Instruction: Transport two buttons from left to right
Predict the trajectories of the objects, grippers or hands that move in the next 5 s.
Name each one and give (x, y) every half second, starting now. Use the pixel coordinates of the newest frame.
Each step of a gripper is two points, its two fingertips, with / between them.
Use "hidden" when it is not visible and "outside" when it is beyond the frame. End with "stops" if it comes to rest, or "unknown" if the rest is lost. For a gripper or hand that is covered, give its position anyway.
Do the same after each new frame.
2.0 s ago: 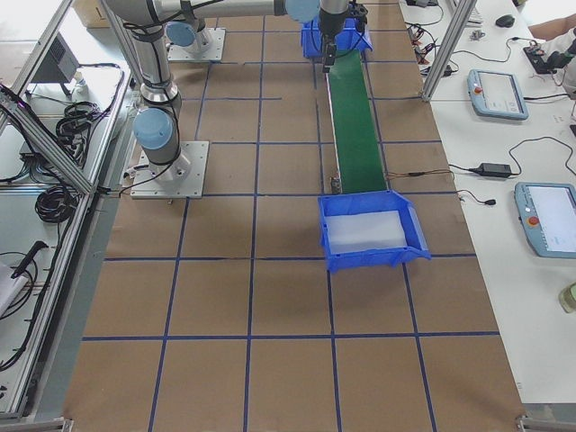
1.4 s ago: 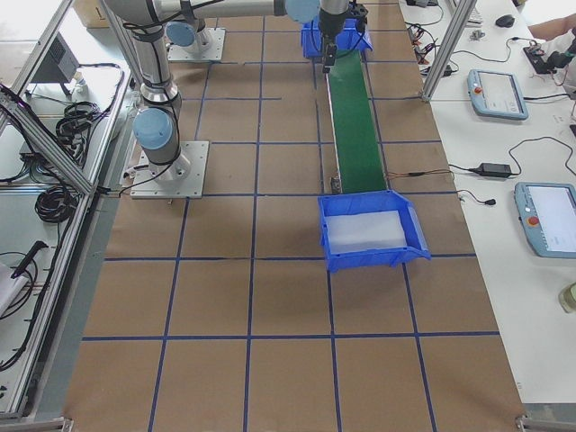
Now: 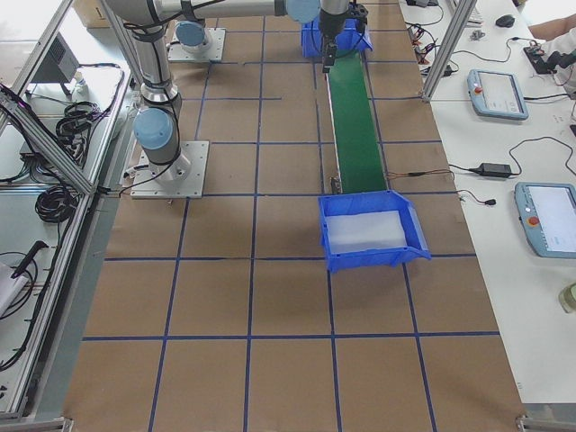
robot's left gripper: (333, 6)/(317, 9) (336, 21)/(319, 22) (334, 28)/(318, 29) (331, 34)/(317, 34) (331, 31)/(324, 31) (335, 11)/(328, 14) (338, 11)/(335, 15) (339, 31)/(338, 36) (339, 50)/(340, 56) (339, 58)/(342, 63) (339, 49)/(344, 60)

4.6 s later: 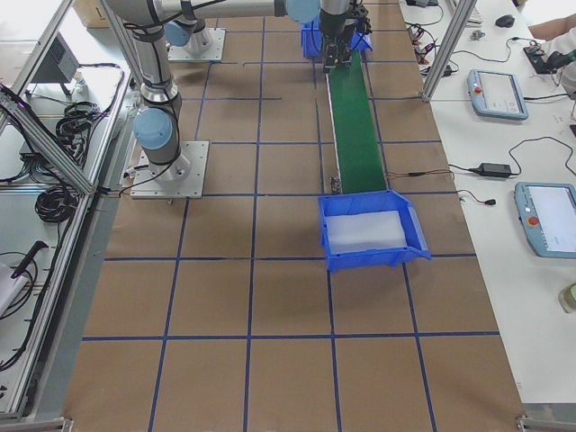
yellow-capped push button: (342, 62) (342, 64) (343, 66) (343, 68) (343, 71) (343, 73) (343, 74) (344, 76) (344, 78) stops
robot's left gripper: (340, 58)/(342, 64) (338, 41)/(343, 53) (339, 11)/(335, 22) (347, 9)/(334, 16) (352, 27)/(335, 30) (346, 31)/(338, 33) (343, 8)/(337, 10) (340, 17)/(338, 22) (344, 47)/(345, 51) (345, 49)/(346, 56) (340, 29)/(342, 42)

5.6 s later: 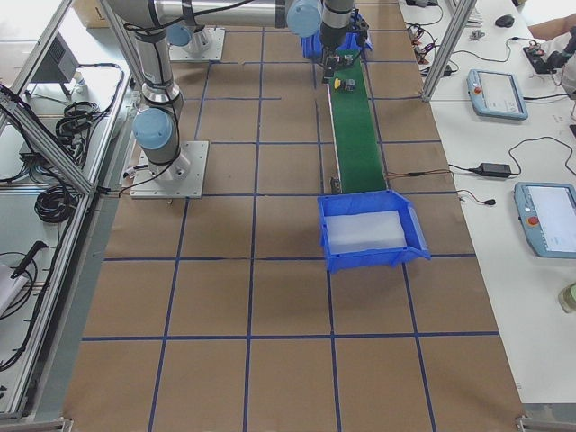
yellow-capped push button: (345, 85) (345, 87) (346, 89) (346, 91) (346, 93) (346, 96) (347, 98) (347, 100) (347, 102) (348, 104) (348, 107)
robot's left gripper: outside/(298, 2) outside outside outside outside outside outside stops
robot's right gripper: (324, 63)/(325, 82) (331, 67)/(332, 85) (338, 77)/(340, 95) (343, 87)/(345, 105) (347, 93)/(349, 111) (349, 97)/(351, 115) stops

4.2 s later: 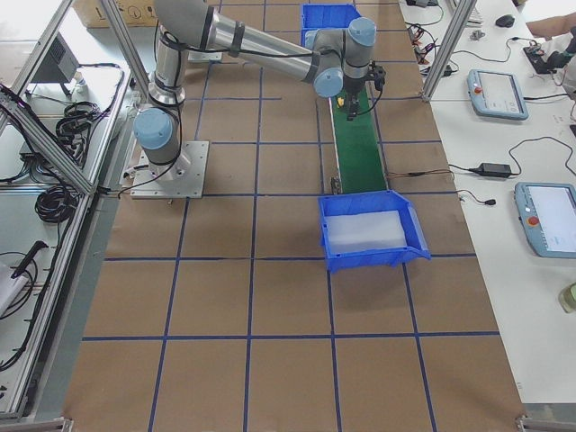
yellow-capped push button: (347, 103) (348, 105) (348, 108) (348, 110) (349, 112) (349, 115) (350, 117) (351, 120) (359, 122) (370, 124) (378, 141)
robot's right gripper: (348, 101)/(349, 119) (348, 101)/(349, 119) (349, 102)/(351, 119) (351, 101)/(353, 119) (358, 104)/(361, 122) (356, 102)/(360, 118) (357, 108)/(361, 125) (359, 115)/(361, 130) (360, 116)/(362, 124) (379, 116)/(380, 124) (393, 153)/(395, 163)

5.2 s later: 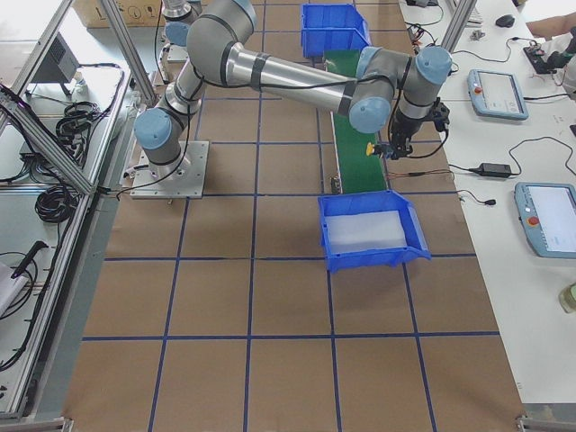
yellow-capped push button: (380, 149) (373, 198) (368, 232) stops
red-capped push button: hidden hidden (351, 104) hidden hidden hidden (353, 115) (353, 117) (353, 119) (359, 126) (376, 146)
robot's right gripper: (393, 177)/(396, 187) (381, 218)/(385, 229) (377, 226)/(380, 237) (378, 222)/(383, 239) (389, 194)/(402, 218) (387, 138)/(400, 159) (372, 104)/(381, 122) (364, 104)/(372, 121) (358, 109)/(366, 126) (356, 117)/(358, 124) (375, 116)/(377, 122)

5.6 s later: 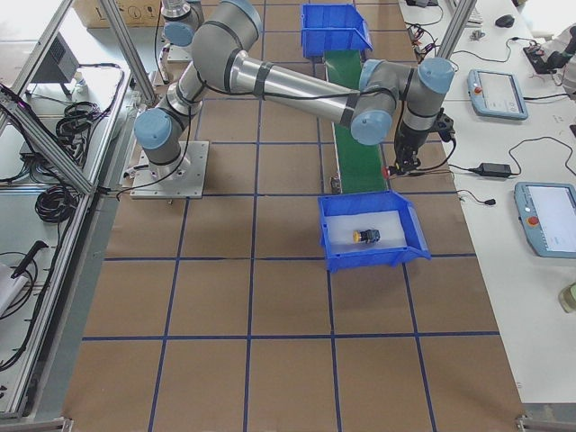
red-capped push button: (398, 170) (393, 193) (388, 215) (385, 221) (383, 225) stops
robot's right gripper: (398, 164)/(401, 171) (395, 198)/(398, 206) (390, 211)/(392, 219) (386, 217)/(388, 226) (385, 222)/(387, 231) (389, 213)/(393, 233) (387, 171)/(394, 193) (366, 99)/(376, 120) (341, 65)/(348, 83) (322, 57)/(328, 75) (327, 58)/(331, 76)

